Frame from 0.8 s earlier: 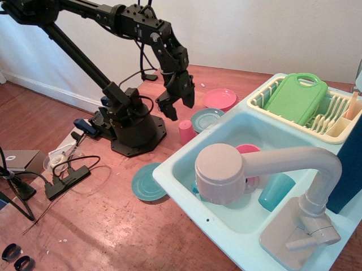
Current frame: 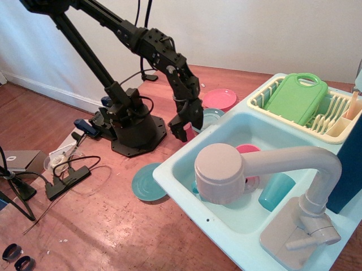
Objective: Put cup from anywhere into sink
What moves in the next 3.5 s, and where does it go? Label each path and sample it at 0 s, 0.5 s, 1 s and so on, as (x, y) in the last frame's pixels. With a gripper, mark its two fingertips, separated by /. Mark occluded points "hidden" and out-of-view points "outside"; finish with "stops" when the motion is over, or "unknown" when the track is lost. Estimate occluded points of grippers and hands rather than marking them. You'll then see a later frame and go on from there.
pink plastic cup: (187, 133) (190, 123) (193, 114) (195, 105) (224, 112) (250, 134) (246, 159) (244, 166)
black robot gripper: (184, 141)/(200, 129) (188, 132)/(203, 120) (191, 122)/(206, 111) (194, 113)/(209, 102) (220, 123)/(240, 111) (243, 145)/(268, 132) (228, 142)/(256, 128) (207, 101)/(235, 84)

